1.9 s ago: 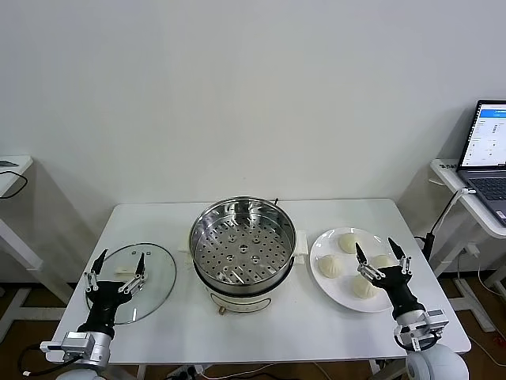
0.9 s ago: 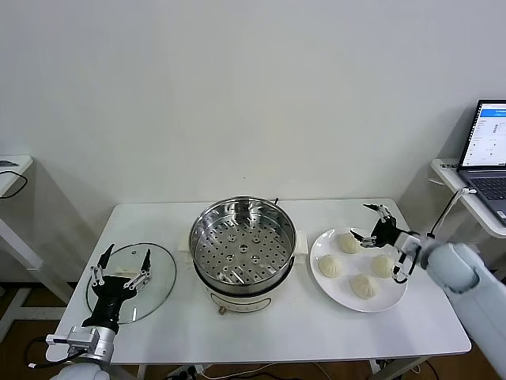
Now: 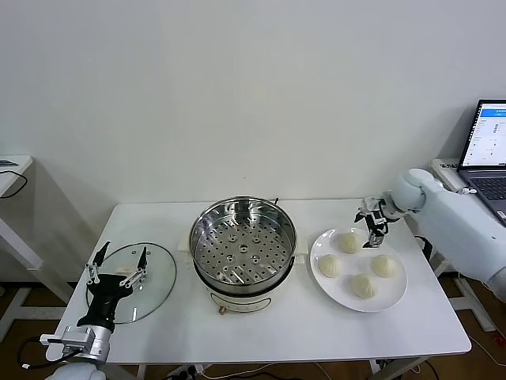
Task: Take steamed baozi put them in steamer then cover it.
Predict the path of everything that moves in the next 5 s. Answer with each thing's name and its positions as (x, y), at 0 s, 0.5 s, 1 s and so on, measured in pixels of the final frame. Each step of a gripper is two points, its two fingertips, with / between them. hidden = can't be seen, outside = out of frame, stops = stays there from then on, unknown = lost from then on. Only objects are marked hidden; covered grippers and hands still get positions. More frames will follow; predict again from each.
white baozi: (349, 242) (349, 242) (349, 242) (348, 242) (349, 227) (350, 203) (305, 197) (266, 210) (250, 220) (248, 225) (248, 226)
robot's left gripper: (107, 242)/(145, 246) (107, 243)/(146, 247) (108, 244)/(146, 248) (108, 243)/(147, 248) (105, 243)/(144, 247) (104, 241)/(145, 247) (96, 242)/(136, 247) (88, 243)/(129, 248) stops
robot's right gripper: (356, 225)/(363, 250) (356, 229)/(362, 253) (352, 230)/(359, 254) (352, 231)/(358, 251) (359, 216)/(367, 237) (337, 187)/(358, 205) (278, 194)/(304, 201) (246, 212)/(272, 214) (239, 219)/(263, 220) (238, 221)/(265, 224) (251, 203)/(280, 211)

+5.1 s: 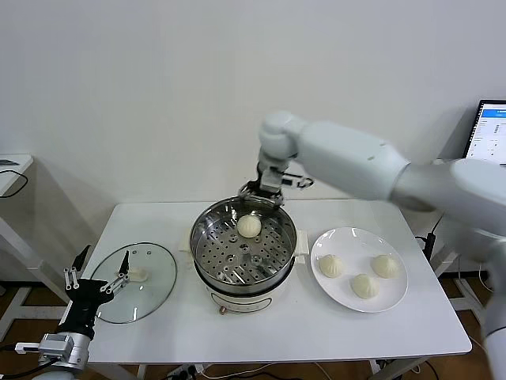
white baozi: (330, 266) (330, 266) (330, 266) (330, 266) (330, 266) (329, 266) (329, 265) (335, 261) (344, 244) (313, 232) (265, 233)
robot's left gripper: (87, 245)/(128, 250) (94, 244)/(135, 250) (98, 243)/(138, 249) (99, 244)/(139, 250) (99, 245)/(139, 251) (100, 246)/(140, 252) (100, 246)/(140, 252) (100, 245)/(140, 251) (100, 243)/(141, 250) (97, 238)/(139, 245) (89, 238)/(131, 244)
robot's right gripper: (261, 198)/(291, 208) (329, 211)/(351, 236) (343, 233)/(354, 260) (340, 245)/(347, 271) (335, 252)/(340, 278) (334, 254)/(339, 279) (332, 256)/(337, 278) (339, 251)/(344, 273) (348, 229)/(354, 254) (311, 218)/(317, 246) (258, 223)/(263, 250)

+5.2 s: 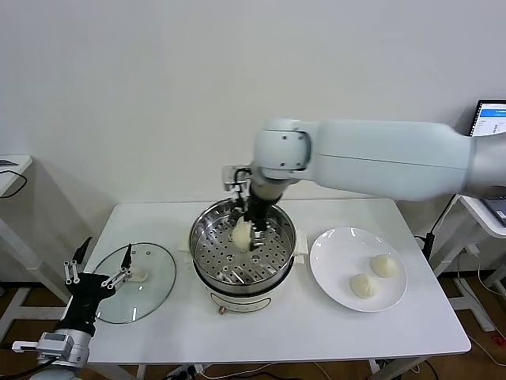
white baozi: (244, 235) (220, 239) (217, 248) stops
white baozi: (364, 286) (364, 286) (364, 286) (364, 286) (364, 286) (364, 286) (364, 286) (364, 286) (364, 284) (359, 244) (321, 225)
robot's right gripper: (241, 224)/(246, 250) (222, 230)/(225, 253) (221, 229)/(223, 257) (280, 214)/(287, 243) (355, 236)/(367, 266) (370, 259)/(381, 288) (365, 270)/(376, 298) (363, 275)/(372, 300) (365, 274)/(373, 296) (357, 227)/(367, 250) (308, 201)/(328, 220)

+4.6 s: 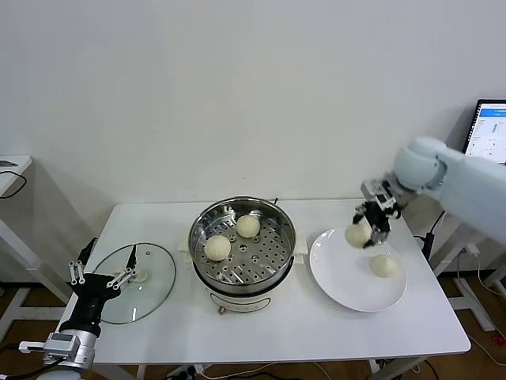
white baozi: (358, 234) (311, 222) (271, 228) (251, 253) (245, 266) (242, 269) stops
robot's right gripper: (351, 216)/(362, 239) (295, 203)/(318, 220) (252, 230)/(280, 236) (237, 258)/(265, 257) (235, 268)/(262, 266) (229, 268)/(260, 266) (253, 235)/(287, 243) (339, 215)/(360, 240) (380, 232)/(393, 259) (386, 247)/(396, 273) (384, 252)/(393, 277)

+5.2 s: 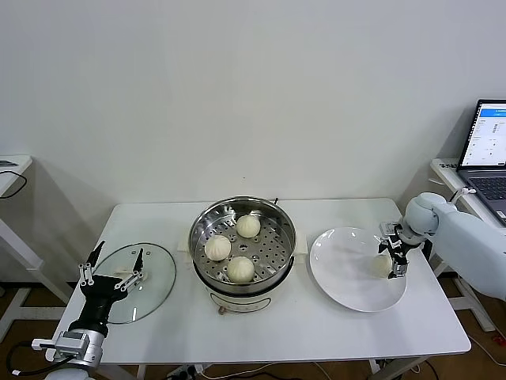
white baozi: (382, 265) (383, 261) (385, 257) (355, 224) (322, 224) (288, 234) (267, 241) (268, 245) stops
robot's left gripper: (101, 241)/(141, 248) (103, 241)/(143, 248) (102, 240)/(142, 246) (101, 236)/(142, 243) (94, 233)/(135, 240) (89, 234)/(130, 240) (88, 235)/(129, 240) (87, 235)/(128, 241) (90, 236)/(131, 242) stops
robot's right gripper: (384, 253)/(392, 279) (384, 255)/(392, 278) (385, 244)/(392, 268) (355, 209)/(364, 235) (303, 208)/(310, 235) (270, 222)/(276, 248) (268, 231)/(273, 256) (269, 235)/(274, 261) (272, 224)/(277, 252) (288, 198)/(287, 226) (308, 156)/(289, 180)

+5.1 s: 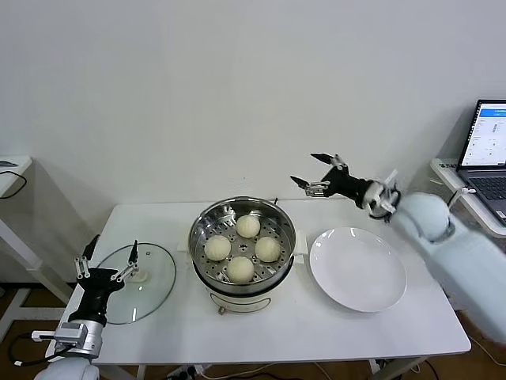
glass lid with white handle: (131, 283) (131, 283) (131, 283) (131, 283) (131, 283) (131, 283) (131, 283) (131, 283) (127, 281) (110, 272) (92, 262)
robot's left gripper: (95, 235)/(135, 239) (95, 237)/(135, 241) (98, 247)/(136, 257) (111, 269)/(131, 287) (114, 272)/(127, 290) (117, 259)/(128, 277) (122, 251)/(131, 269) (124, 247)/(133, 263) (132, 255)/(135, 260) (113, 246)/(115, 249) (96, 224)/(98, 227)
robot's right gripper: (316, 156)/(295, 178) (346, 186)/(317, 198) (366, 210)/(335, 216) (371, 218)/(339, 223) (371, 221)/(339, 226) (371, 222)/(340, 227) (372, 223)/(341, 228) (371, 224)/(340, 229) (371, 225)/(339, 230) (372, 222)/(340, 226) (371, 219)/(339, 223)

